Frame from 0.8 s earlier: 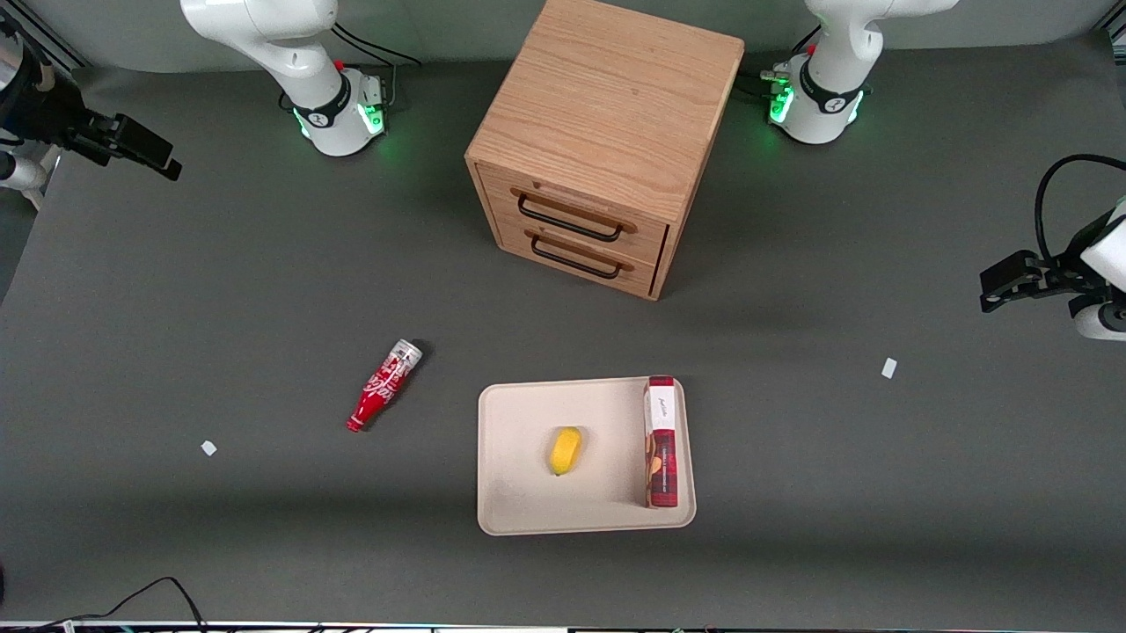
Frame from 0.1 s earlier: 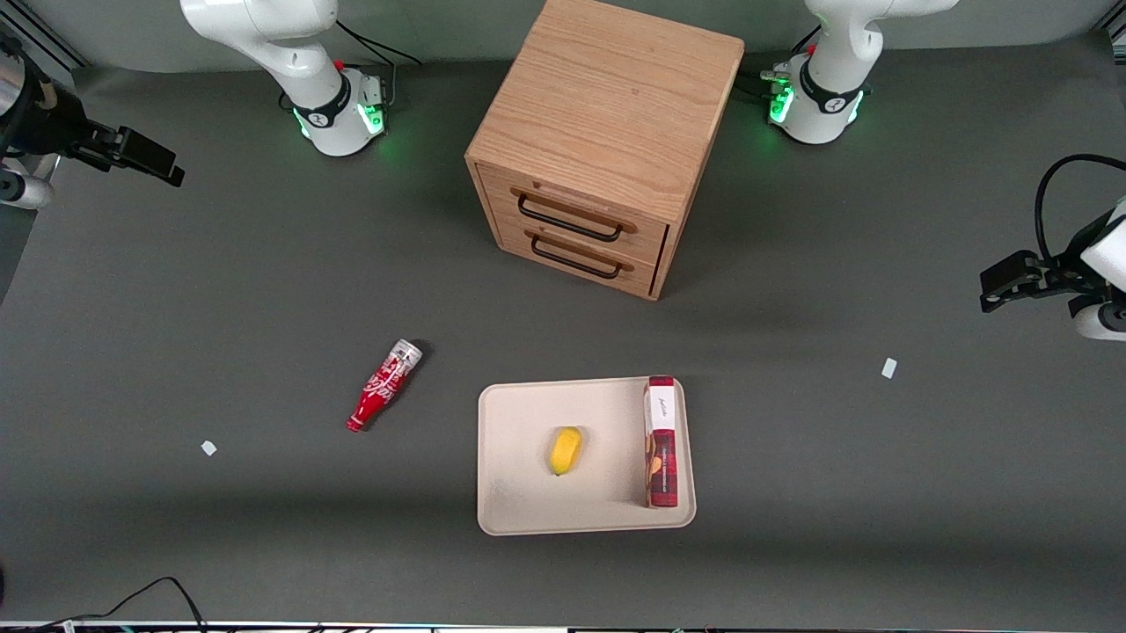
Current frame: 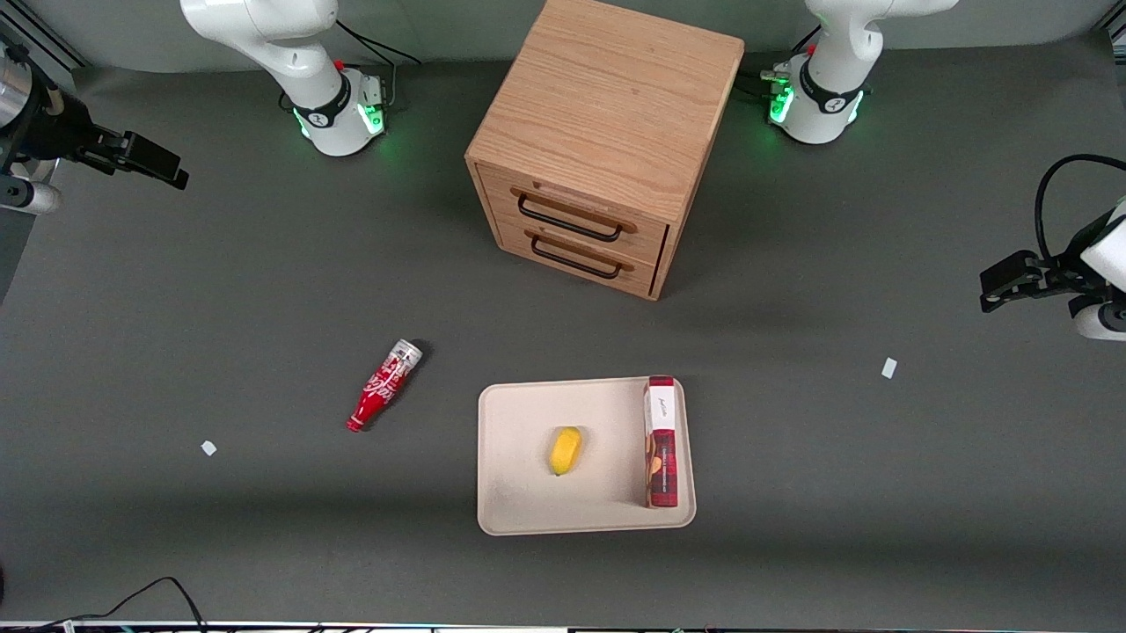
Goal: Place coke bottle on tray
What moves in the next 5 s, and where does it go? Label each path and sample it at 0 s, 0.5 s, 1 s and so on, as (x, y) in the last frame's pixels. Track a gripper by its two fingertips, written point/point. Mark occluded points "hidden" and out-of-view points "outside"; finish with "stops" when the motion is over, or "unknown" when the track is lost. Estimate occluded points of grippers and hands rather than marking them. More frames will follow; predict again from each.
red coke bottle: (385, 385) (385, 385) (385, 385) (385, 385) (377, 384) (365, 383) (353, 382) (307, 364) (371, 383) (457, 432) (486, 452)
gripper: (119, 169)/(185, 183) (149, 197)/(215, 210) (282, 301)/(330, 331) (356, 343)/(391, 375) (370, 356)/(403, 385) (382, 366)/(401, 383) (370, 367)/(391, 383) (297, 341)/(327, 354) (364, 348)/(398, 352) (452, 421)/(479, 426) (485, 436)/(508, 445)

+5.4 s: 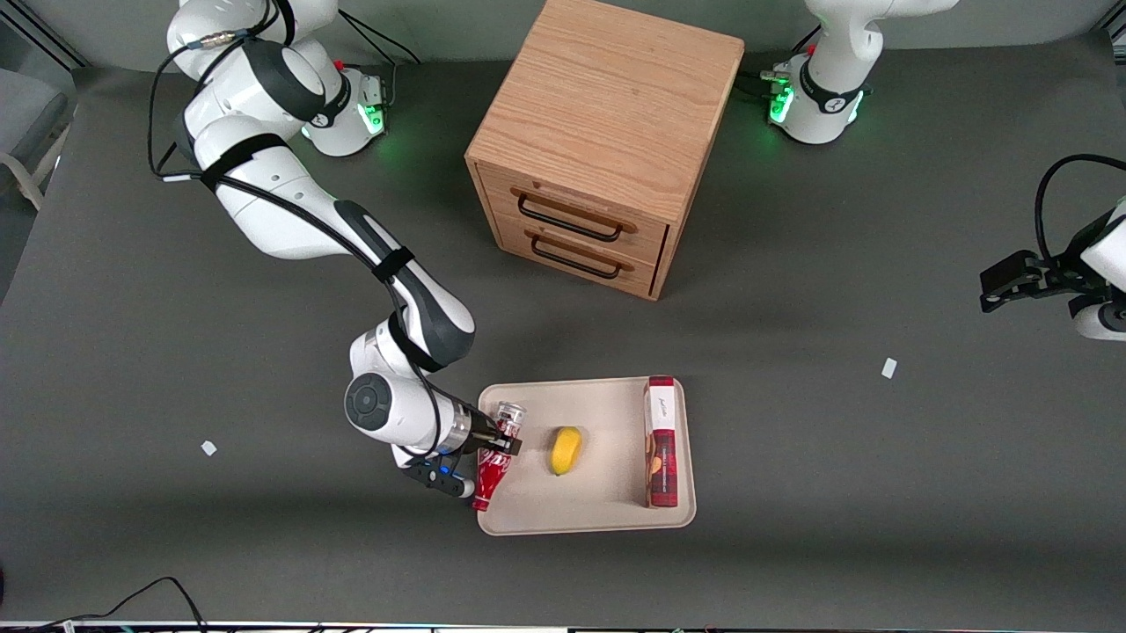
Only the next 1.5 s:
red coke bottle: (498, 455) (509, 457) (515, 457) (526, 459)
gripper: (492, 437)/(515, 446) (480, 436)/(520, 451) (479, 440)/(520, 454) (404, 395)/(459, 409)

